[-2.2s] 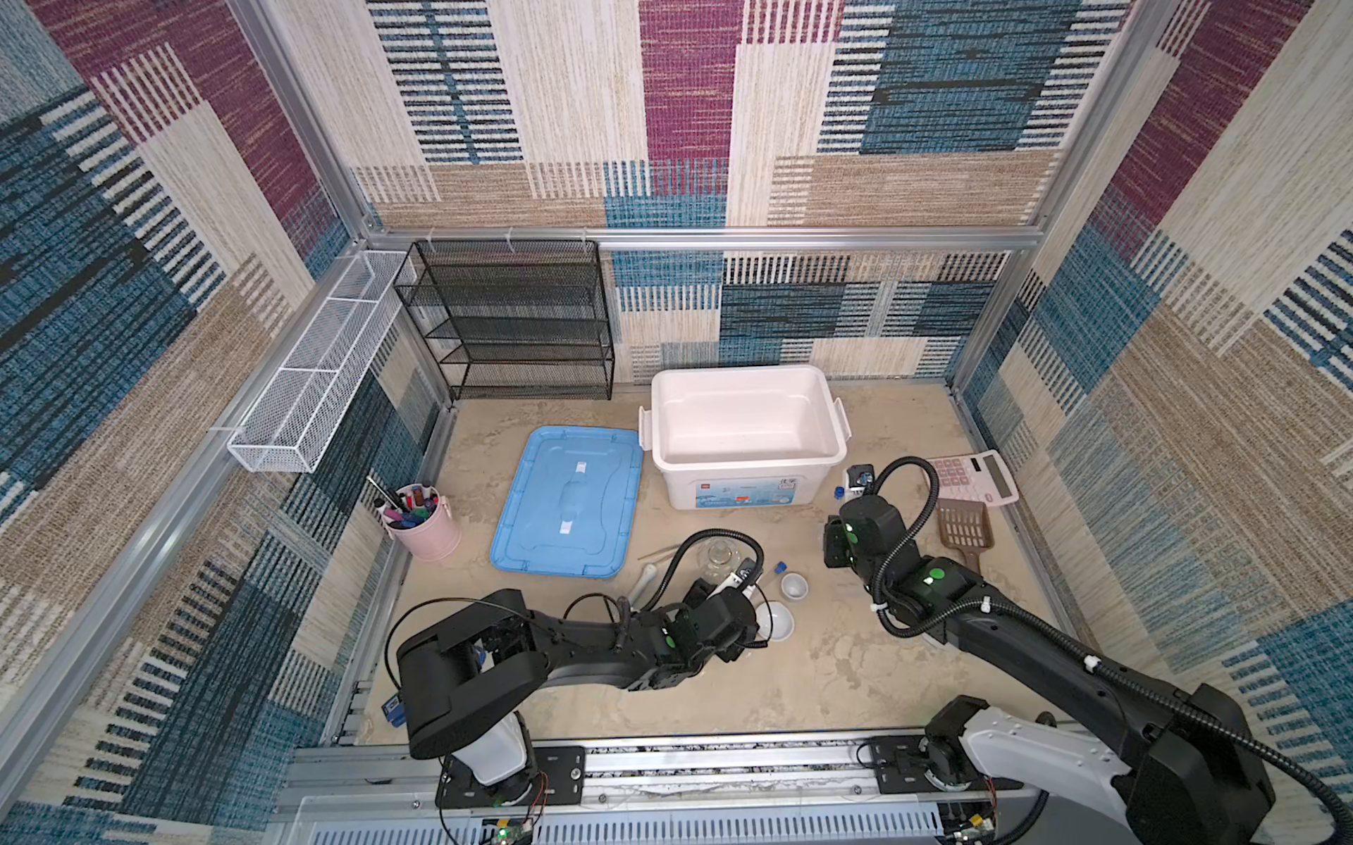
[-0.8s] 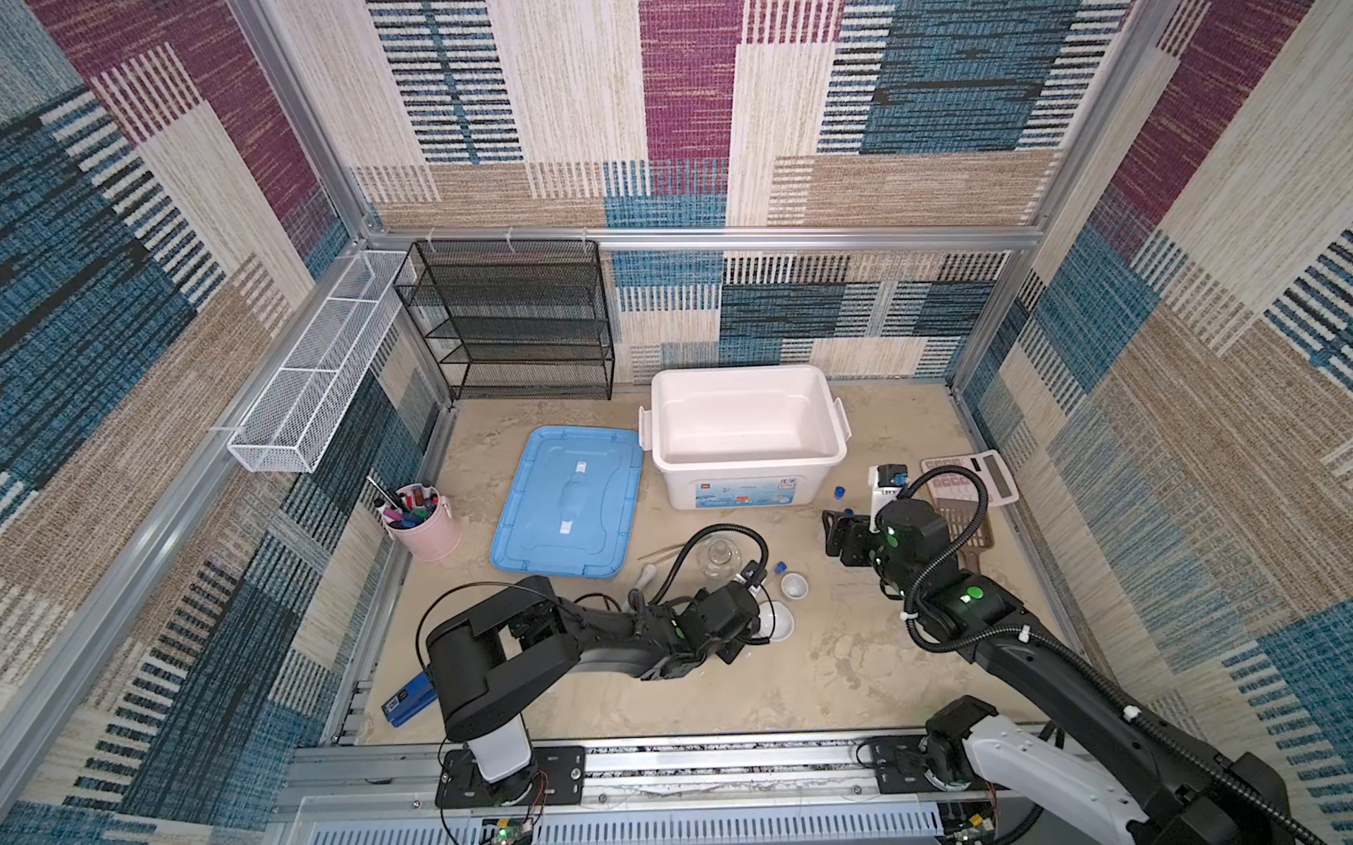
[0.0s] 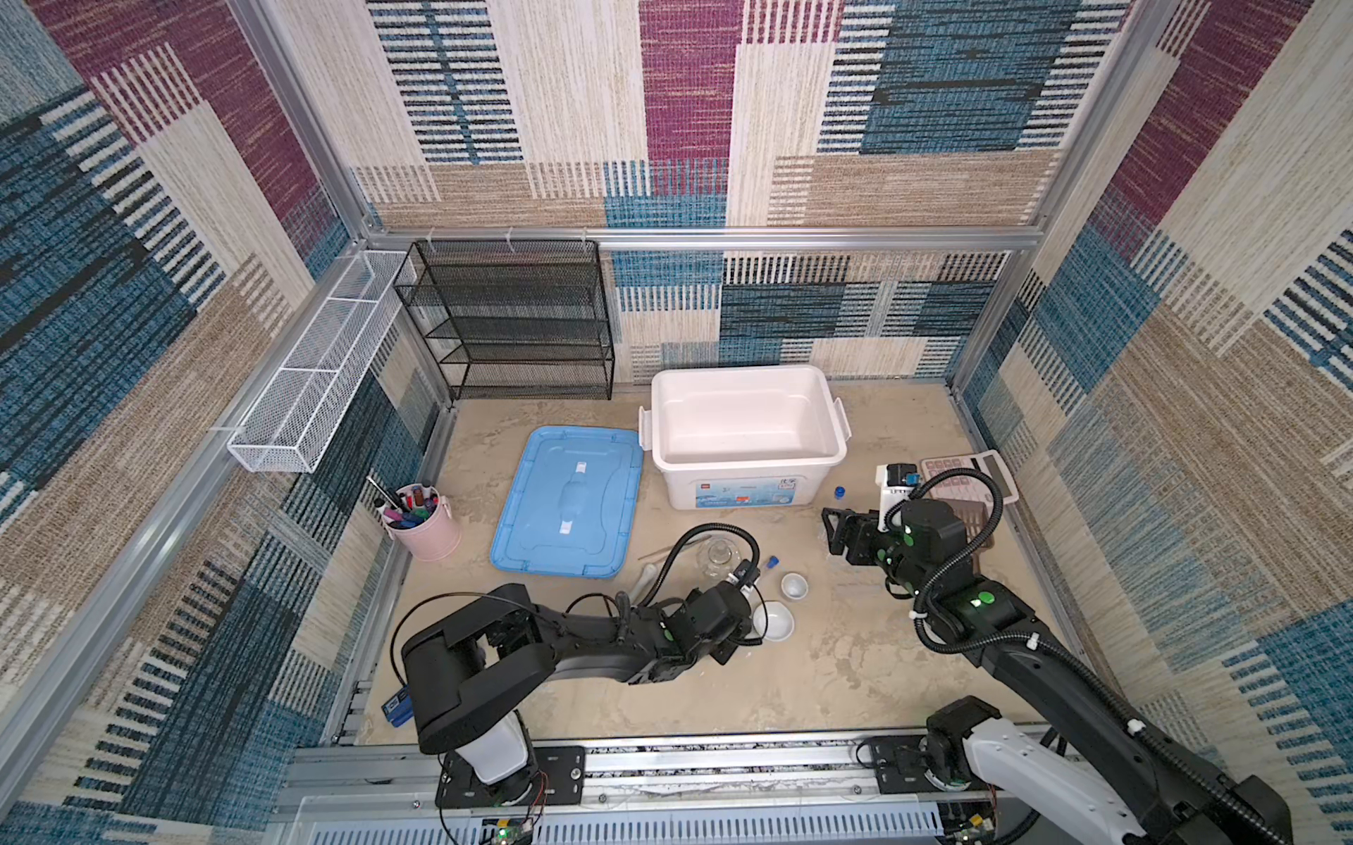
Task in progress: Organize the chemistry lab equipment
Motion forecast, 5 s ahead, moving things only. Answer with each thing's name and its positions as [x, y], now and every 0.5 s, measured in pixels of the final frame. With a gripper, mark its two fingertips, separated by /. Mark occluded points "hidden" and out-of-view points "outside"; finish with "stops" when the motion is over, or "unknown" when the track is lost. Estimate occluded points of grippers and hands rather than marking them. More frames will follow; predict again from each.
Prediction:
blue-capped test tube: [751, 581] [751, 564] [759, 549] [763, 541] [765, 541] [767, 539] [771, 539] [776, 539] [805, 542] [829, 549] [852, 560]
robot's left gripper: [728, 607]/[734, 613] [724, 596]/[730, 601] [731, 580]/[738, 586] [732, 574]/[739, 580] [737, 572]/[743, 578] [739, 572]/[745, 578] [740, 574]/[747, 580] [726, 560]/[759, 588] [707, 558]/[749, 589] stops
robot's right gripper: [824, 512]/[868, 514] [827, 504]/[866, 507] [811, 498]/[835, 495] [786, 510]/[799, 509] [781, 518]/[788, 517] [781, 515]/[787, 514] [783, 518]/[786, 517] [792, 519]/[795, 519] [819, 522]/[825, 521] [841, 526]/[850, 526] [861, 528]/[871, 529]

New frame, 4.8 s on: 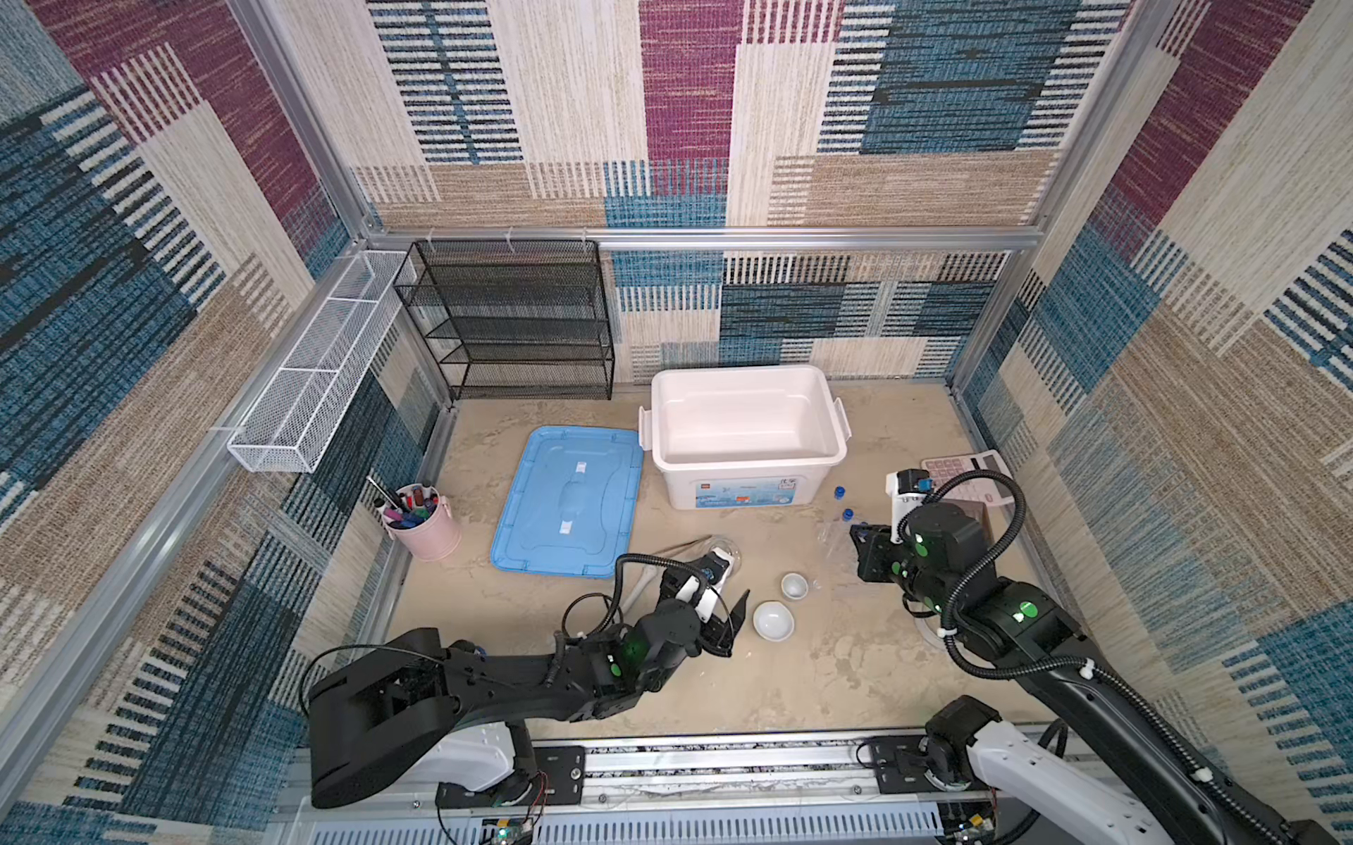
robot's right gripper: [851, 530]/[861, 530] [864, 528]/[875, 529] [865, 529]/[876, 531] [858, 530]/[869, 532] [857, 529]/[868, 530] [852, 533]/[863, 533] [845, 537]/[856, 537] [842, 537]/[852, 538] [836, 538]/[853, 538] [824, 537]/[860, 537] [810, 524]/[863, 523]

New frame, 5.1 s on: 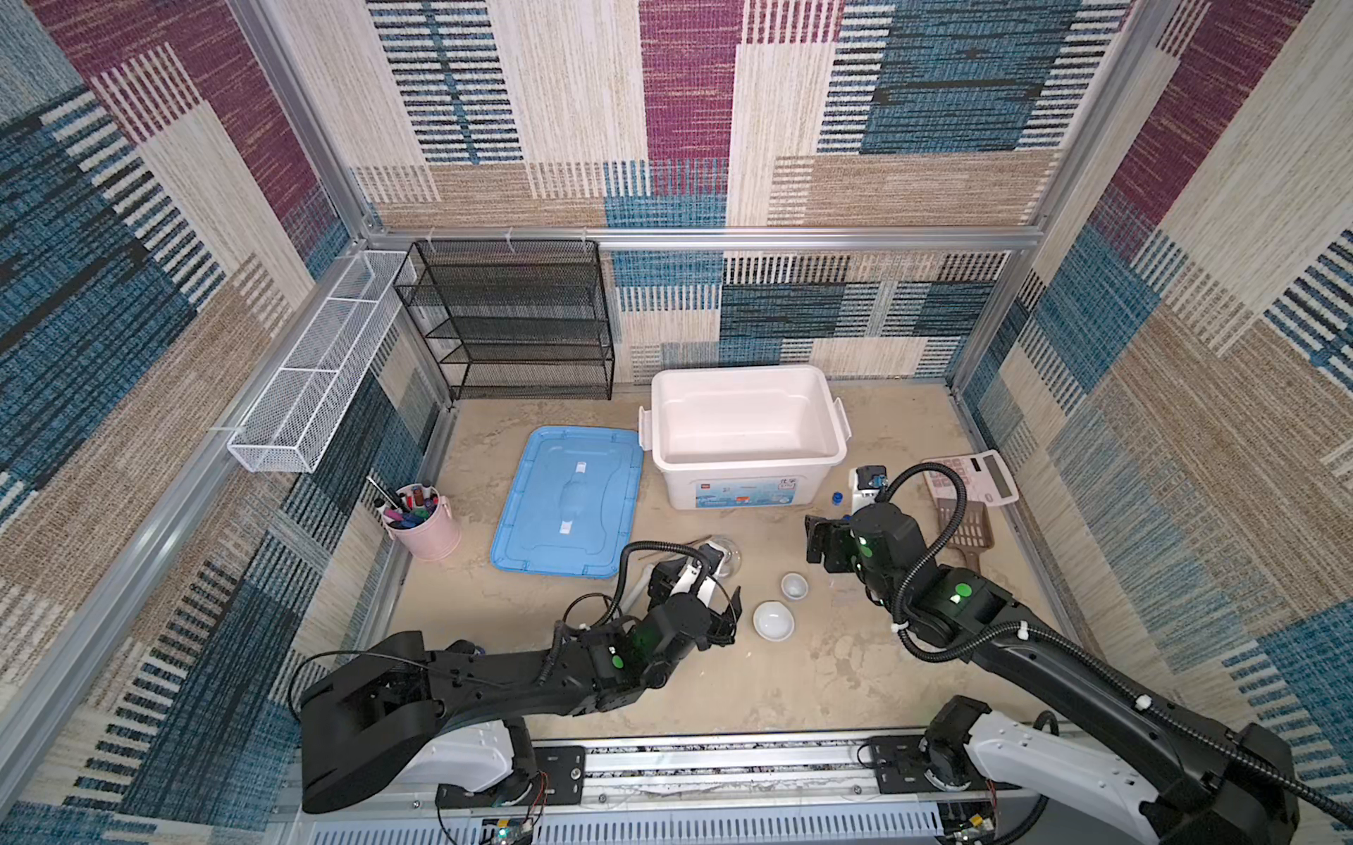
clear glass flask: [719, 558] [719, 558] [719, 558] [719, 558] [719, 558] [719, 558] [719, 558] [719, 558] [718, 555] [712, 536] [721, 496]
robot's left gripper: [688, 560]/[737, 588] [652, 557]/[709, 580] [620, 554]/[679, 564] [606, 549]/[664, 552] stops
robot's right gripper: [808, 519]/[863, 518] [813, 491]/[868, 491] [767, 479]/[800, 467] [720, 522]/[744, 502] [712, 549]/[731, 531] [710, 557]/[724, 543] [712, 556]/[725, 544] [712, 554]/[727, 541] [716, 549]/[726, 540] [712, 532]/[722, 523] [701, 484]/[712, 475]

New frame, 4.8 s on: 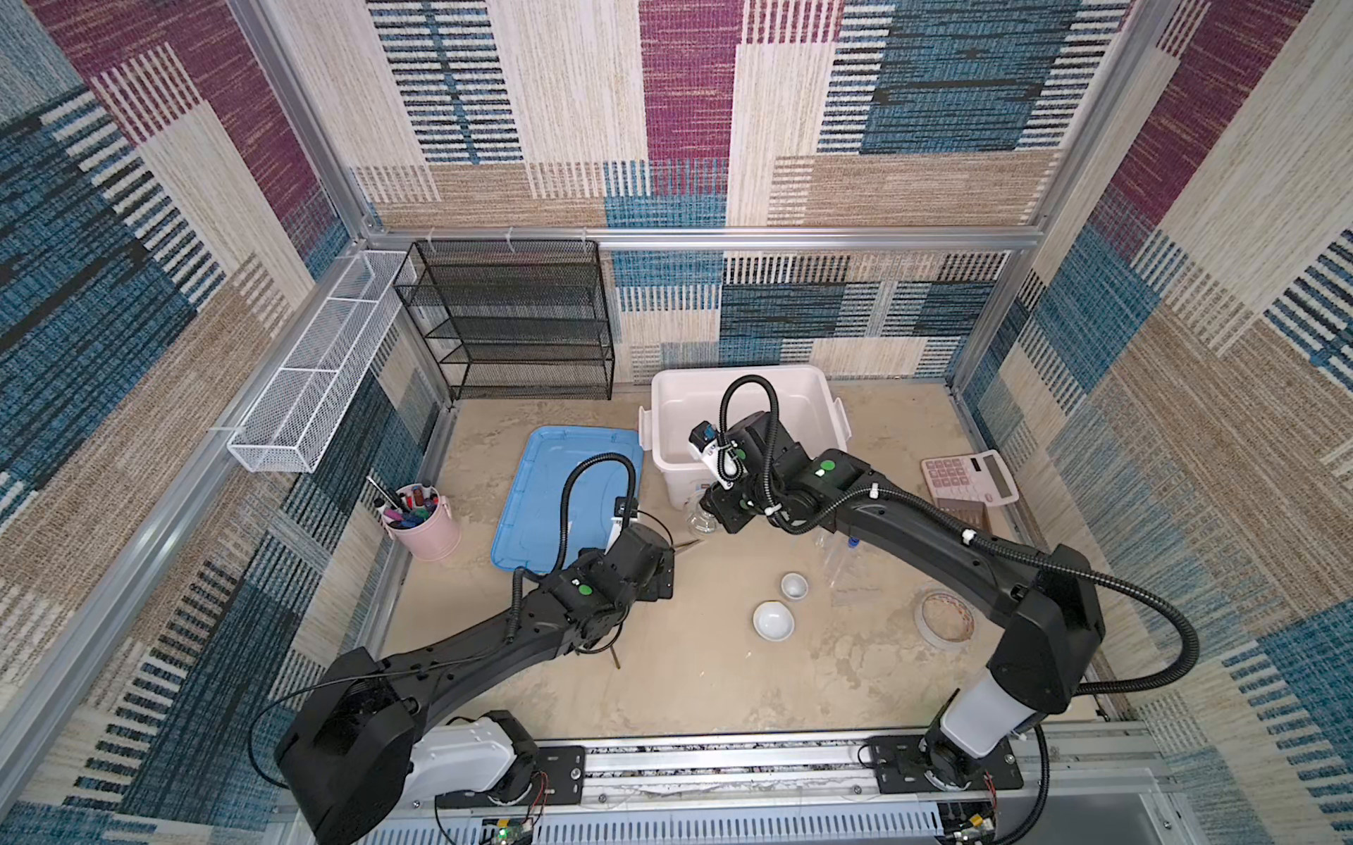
clear glass flask: [706, 513] [743, 471] [779, 429] [786, 434] [785, 446] [783, 453] stops
robot's left gripper: [607, 557]/[663, 560] [607, 557]/[663, 560] [611, 558]/[666, 561] [612, 559]/[667, 562] [612, 560]/[667, 564] [611, 563]/[666, 566] [612, 563]/[667, 567] [616, 562]/[671, 565] [619, 560]/[674, 564] [626, 566]/[672, 571] [633, 571]/[674, 576]
robot's right gripper: [702, 505]/[712, 496] [715, 443]/[726, 434] [784, 407]/[797, 401] [786, 425]/[798, 420] [784, 441]/[795, 436] [782, 451]/[793, 447] [778, 456]/[791, 451] [775, 457]/[792, 452] [771, 459]/[795, 452] [766, 445]/[799, 436] [770, 430]/[809, 420]

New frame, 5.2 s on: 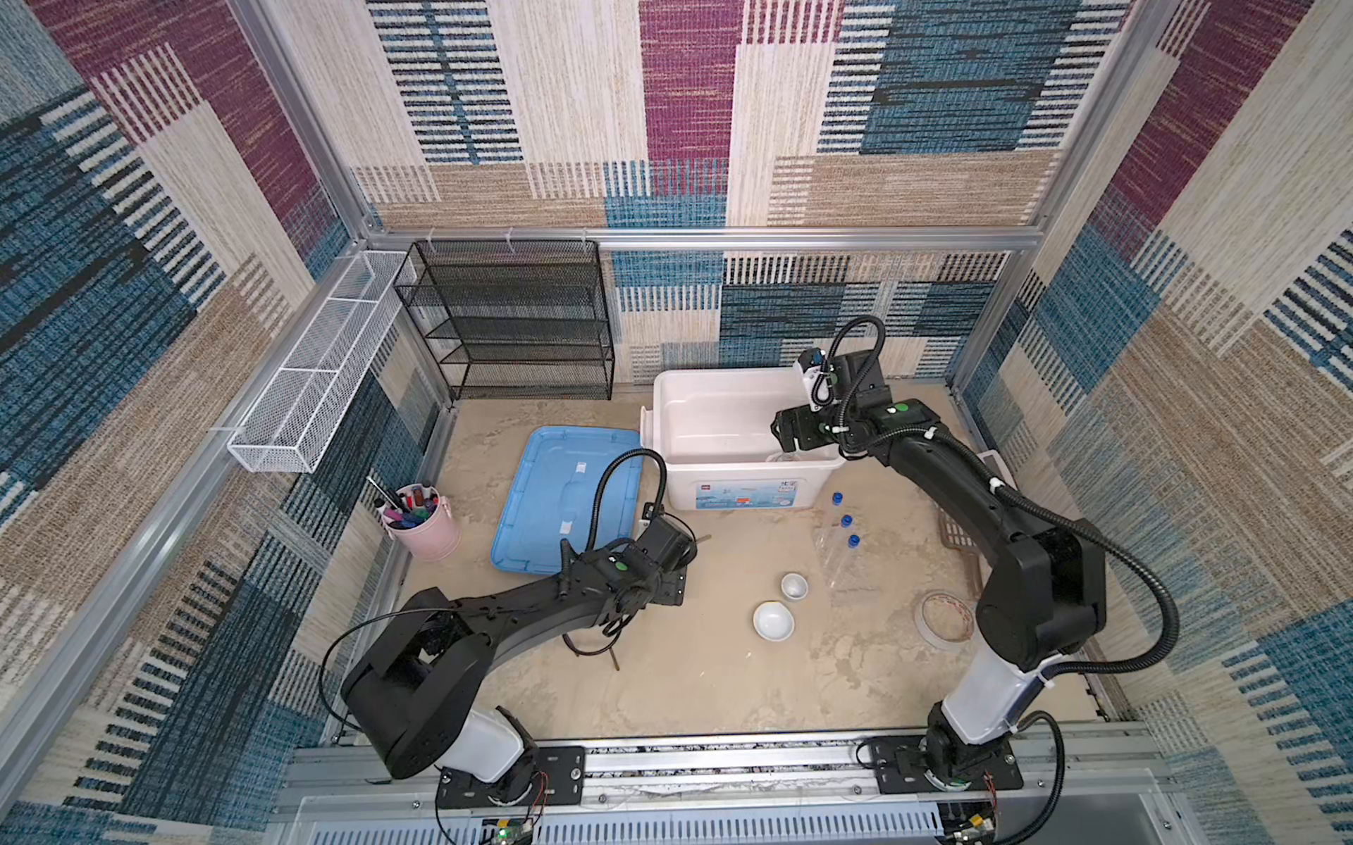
robot's left gripper: [632, 571]/[675, 577] [633, 569]/[677, 576] [628, 572]/[673, 578] [628, 575]/[673, 581] [628, 575]/[673, 581] [629, 575]/[674, 581] [630, 576]/[676, 582] [631, 576]/[676, 582] [636, 576]/[681, 585] [668, 580]/[710, 603] [698, 585]/[737, 616]
robot's right gripper: [773, 428]/[818, 416] [754, 476]/[800, 458] [746, 568]/[787, 556] [766, 597]/[811, 589] [770, 596]/[815, 588] [777, 596]/[813, 589] [778, 596]/[808, 590] [776, 587]/[800, 582] [751, 528]/[775, 522] [755, 440]/[779, 435] [773, 401]/[796, 395]

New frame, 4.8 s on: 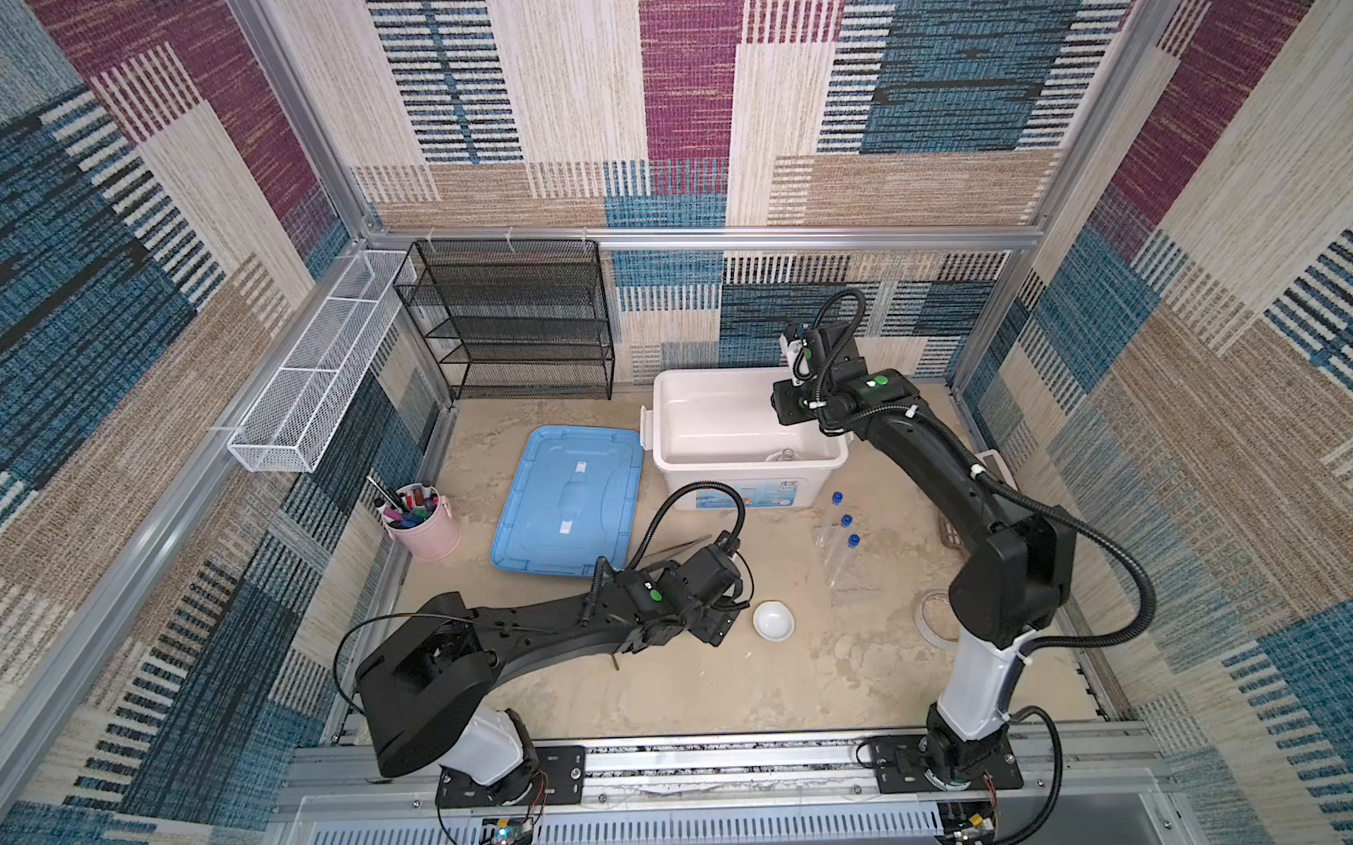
robot's left gripper: [687, 583]/[727, 611] [707, 586]/[745, 619] [711, 587]/[750, 620] [713, 587]/[751, 620] [711, 588]/[748, 622] [713, 587]/[751, 621] [724, 582]/[762, 617] [742, 587]/[780, 625] [753, 598]/[789, 637] [757, 603]/[790, 639] [758, 610]/[785, 643]
robot's right gripper: [772, 401]/[796, 396] [770, 407]/[792, 402] [777, 420]/[799, 415] [776, 432]/[797, 427] [775, 434]/[796, 430] [776, 439]/[797, 435] [777, 443]/[798, 439] [775, 439]/[804, 433] [774, 431]/[806, 425] [768, 409]/[806, 405] [769, 395]/[809, 392]

